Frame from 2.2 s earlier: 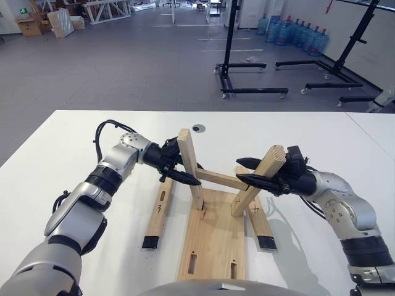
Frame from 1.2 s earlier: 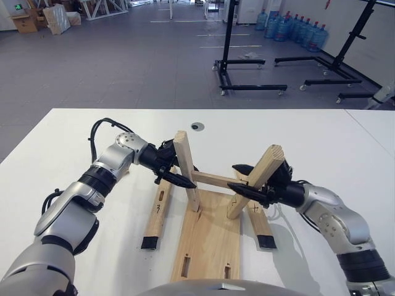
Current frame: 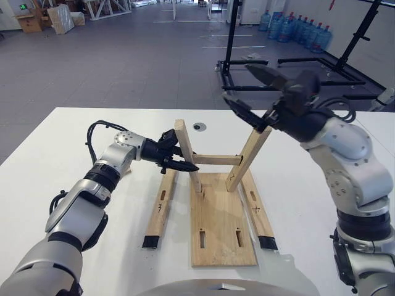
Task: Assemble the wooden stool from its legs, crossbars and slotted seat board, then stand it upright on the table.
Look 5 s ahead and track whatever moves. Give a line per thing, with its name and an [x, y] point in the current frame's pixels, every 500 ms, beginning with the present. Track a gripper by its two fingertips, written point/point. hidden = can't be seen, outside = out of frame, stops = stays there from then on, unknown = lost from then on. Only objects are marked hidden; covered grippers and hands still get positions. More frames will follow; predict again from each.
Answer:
slotted wooden seat board: [220, 218] [220, 218] [219, 218] [218, 218] [218, 218] [214, 217] [208, 217] [213, 227] [216, 232] stops
wooden leg marked 1: [189, 155] [189, 156] [189, 156] [189, 156] [189, 156] [186, 154] [181, 155] [182, 163] [183, 167] stops
wooden leg marked 2: [248, 156] [247, 156] [248, 156] [249, 157] [249, 157] [243, 155] [238, 155] [241, 162] [243, 166] stops
short wooden crossbar: [217, 160] [217, 161] [217, 161] [218, 162] [218, 162] [214, 160] [209, 160] [211, 168] [212, 172] stops
left gripper: [199, 169]/[197, 154] [199, 170]/[197, 155] [200, 170]/[198, 156] [200, 170]/[199, 157] [200, 170]/[199, 157] [196, 169]/[196, 155] [191, 169]/[191, 155] [186, 184]/[183, 164] [146, 181]/[135, 162] [117, 181]/[102, 165] [115, 187]/[101, 173]
right gripper: [223, 96]/[246, 65] [202, 138]/[213, 115] [196, 145]/[207, 122] [255, 72]/[282, 48] [283, 145]/[281, 136] [259, 148]/[259, 138] [250, 151]/[253, 139] [266, 146]/[270, 132] [289, 122]/[296, 112] [290, 111]/[300, 104] [281, 113]/[289, 107]

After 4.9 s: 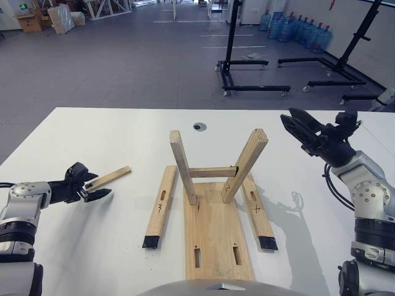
slotted wooden seat board: [216, 232] [216, 232] [216, 232] [216, 232] [217, 216] [210, 201] [210, 201] [210, 201] [210, 201] [208, 199] [205, 198]
wooden leg marked 1: [183, 167] [183, 167] [183, 167] [183, 167] [182, 155] [180, 143] [180, 143] [180, 143] [180, 143] [180, 142] [180, 140]
wooden leg marked 2: [243, 166] [243, 166] [243, 166] [242, 166] [235, 149] [231, 140] stops
short wooden crossbar: [212, 172] [212, 172] [212, 172] [212, 172] [208, 157] [205, 146] stops
short wooden crossbar with black tip: [109, 179] [123, 163] [136, 147] [191, 161] [200, 175] [194, 165] [209, 162] [214, 157] [216, 154] [249, 157] [267, 174]
left gripper: [112, 190]/[98, 176] [124, 173]/[113, 164] [135, 157]/[128, 152] [182, 185]/[177, 175] [193, 187]/[188, 179] [188, 175]/[183, 166] [206, 169]/[201, 159] [210, 166]/[205, 156] [210, 165]/[205, 155] [200, 163]/[190, 151] [178, 154]/[164, 146]
right gripper: [280, 115]/[289, 109] [283, 106]/[291, 101] [285, 97]/[294, 93] [259, 150]/[263, 150] [220, 187]/[219, 173] [219, 171]/[221, 159] [224, 148]/[229, 147] [225, 142]/[230, 144] [225, 141]/[230, 144] [257, 143]/[262, 145] [271, 161]/[277, 163]

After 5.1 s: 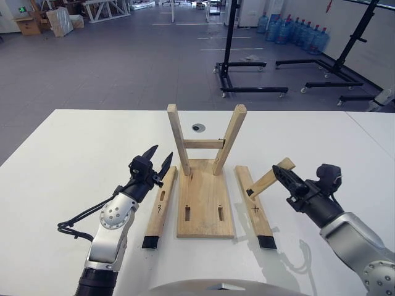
short wooden crossbar with black tip: [270, 178] [273, 183] [275, 182] [274, 178] [275, 145] [274, 149] [272, 162] [270, 175] [269, 182] stops
left gripper: [173, 152]/[158, 145] [177, 150]/[162, 142] [177, 151]/[163, 144] [178, 151]/[164, 143] [178, 149]/[165, 141] [178, 147]/[164, 139] [177, 151]/[163, 144] [176, 156]/[162, 148] [176, 158]/[162, 150] [177, 158]/[163, 150] [179, 158]/[166, 150]
right gripper: [273, 165]/[279, 167] [275, 171]/[281, 172] [277, 171]/[284, 173] [277, 168]/[283, 169] [279, 135]/[286, 137] [279, 139]/[285, 141] [276, 152]/[283, 153] [274, 164]/[281, 166] [271, 170]/[278, 172] stops

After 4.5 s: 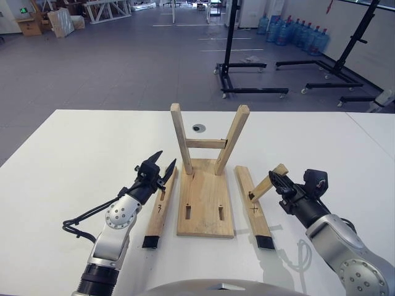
short wooden crossbar with black tip: [268, 183] [268, 184] [262, 172] [261, 161] [267, 158] [272, 155] [272, 154] [270, 154] [272, 153] stops
wooden leg marked 4: [254, 207] [254, 207] [251, 195] [252, 184] [259, 181] [266, 177] [267, 176] stops
left gripper: [177, 158]/[163, 150] [179, 158]/[166, 150] [183, 158]/[170, 149] [184, 158]/[171, 148] [183, 156]/[170, 147] [182, 154]/[169, 146] [180, 152]/[167, 144] [179, 151]/[166, 143] [181, 152]/[168, 144] [182, 153]/[169, 146] [180, 161]/[167, 154]
right gripper: [269, 171]/[276, 173] [270, 172]/[277, 173] [264, 161]/[271, 162] [260, 155]/[270, 155] [262, 158]/[275, 157] [264, 161]/[280, 159] [274, 131]/[292, 130] [282, 102]/[301, 102] [273, 108]/[291, 107] [281, 107]/[301, 107] [266, 178]/[286, 178]

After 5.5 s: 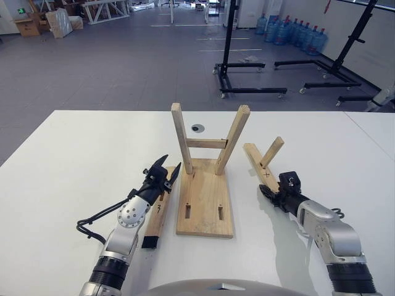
short wooden crossbar with black tip: [272, 152] [328, 76] [312, 52] [245, 129] [227, 130] [223, 132] [201, 121] [182, 135] [204, 181] [208, 183] [210, 188]
wooden leg marked 4: [265, 173] [291, 90] [242, 74] [192, 144] [186, 155] [183, 156] [163, 146] [142, 150] [163, 180] [169, 180] [174, 182]
left gripper: [181, 162]/[168, 154] [183, 156]/[172, 147] [181, 145]/[175, 133] [190, 149]/[184, 137] [193, 149]/[189, 136] [188, 146]/[185, 135] [167, 135]/[166, 124] [151, 145]/[150, 132] [176, 182]/[175, 165] [181, 184]/[181, 167] [186, 190]/[186, 172]
right gripper: [259, 185]/[278, 182] [287, 119]/[301, 120] [261, 126]/[273, 119] [216, 184]/[221, 165] [211, 186]/[218, 168] [209, 186]/[215, 168] [210, 182]/[215, 164] [239, 152]/[246, 137] [258, 125]/[268, 116] [247, 134]/[256, 125] [243, 139]/[251, 130]

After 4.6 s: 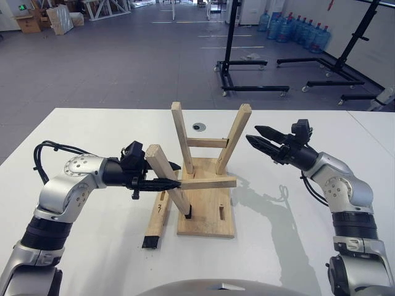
slotted wooden seat board: [205, 197] [205, 191] [203, 183] [203, 183] [203, 183] [203, 183] [204, 183] stops
wooden leg marked 1: [183, 138] [187, 133] [184, 127] stops
wooden leg marked 2: [233, 139] [235, 136] [231, 129] stops
short wooden crossbar: [207, 142] [210, 138] [207, 132] stops
short wooden crossbar with black tip: [207, 183] [211, 189] [209, 179] [209, 179] [209, 179] [209, 179] [211, 180] [213, 181] stops
wooden leg marked 3: [160, 206] [160, 206] [160, 206] [160, 206] [155, 203] [143, 196] [153, 174] [180, 142] [203, 128] [220, 142] [238, 155]
wooden leg marked 4: [169, 180] [175, 182] [175, 175] [175, 175] [175, 175] [175, 175] [176, 175] [178, 176] [179, 177] stops
left gripper: [181, 184]/[181, 168] [187, 191]/[188, 173] [167, 193]/[164, 170] [173, 193]/[158, 179] [167, 197]/[151, 189] [153, 194]/[140, 188] [159, 178]/[148, 171] [179, 154]/[171, 143] [184, 136]/[177, 125] [168, 130]/[161, 121] [152, 123]/[145, 117]
right gripper: [246, 136]/[254, 126] [242, 140]/[251, 131] [239, 141]/[249, 133] [241, 155]/[251, 147] [241, 157]/[252, 150] [240, 157]/[252, 150] [230, 142]/[238, 135] [212, 119]/[214, 108] [207, 111]/[206, 99] [222, 127]/[220, 116] [236, 143]/[235, 132]

